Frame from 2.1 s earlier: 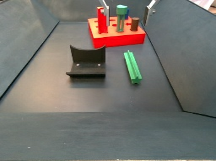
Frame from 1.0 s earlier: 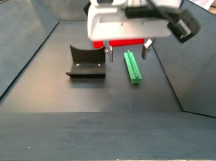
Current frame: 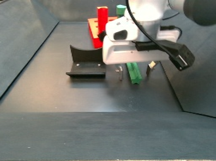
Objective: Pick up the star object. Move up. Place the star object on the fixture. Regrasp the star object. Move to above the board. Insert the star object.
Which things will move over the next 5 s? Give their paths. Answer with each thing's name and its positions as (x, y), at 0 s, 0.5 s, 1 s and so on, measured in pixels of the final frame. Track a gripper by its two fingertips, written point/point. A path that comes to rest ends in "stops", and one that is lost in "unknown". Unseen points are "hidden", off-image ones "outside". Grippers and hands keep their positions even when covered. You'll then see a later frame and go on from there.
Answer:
green star-shaped peg: (133, 67) (134, 67) (137, 66) (136, 65) (135, 61) (136, 51) (138, 41) (141, 25) (140, 13) (128, 5) (115, 2)
gripper: (122, 78)/(146, 76) (127, 75)/(150, 74) (133, 74)/(143, 74) (132, 74)/(143, 73) (129, 71)/(139, 70) (132, 60)/(143, 60) (133, 50)/(145, 50) (136, 32)/(149, 32) (133, 20)/(147, 21) (119, 14)/(133, 15) (107, 11)/(121, 12)

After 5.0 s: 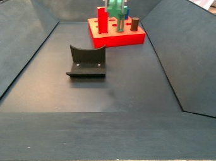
green star-shaped peg: (115, 2) (106, 6) (94, 13) (85, 17) hidden hidden hidden (86, 51) stops
gripper: (107, 11)/(121, 12) (97, 16)/(111, 17) (87, 21)/(101, 22) (79, 22)/(93, 21) (82, 42)/(94, 42) (82, 59)/(93, 59) (77, 63)/(97, 63) (71, 52)/(97, 52) (68, 35)/(97, 35) (66, 8)/(95, 7) outside

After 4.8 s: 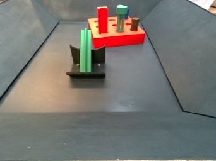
green star-shaped peg: (86, 51) (86, 51) (86, 51) (86, 51) (86, 51) (86, 51) (86, 51) (86, 51) (86, 51) (87, 38) (87, 21)
gripper: outside outside outside outside outside outside (72, 9)/(100, 7) (75, 28)/(100, 27) (76, 41)/(100, 40) (82, 32)/(93, 31) (81, 8)/(93, 9)

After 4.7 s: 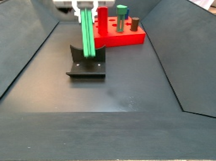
green star-shaped peg: (88, 33) (86, 13) (86, 1) (87, 0) hidden hidden hidden hidden (125, 1) (128, 5) (130, 8)
gripper: (82, 23)/(93, 23) outside outside outside outside outside outside outside outside outside outside

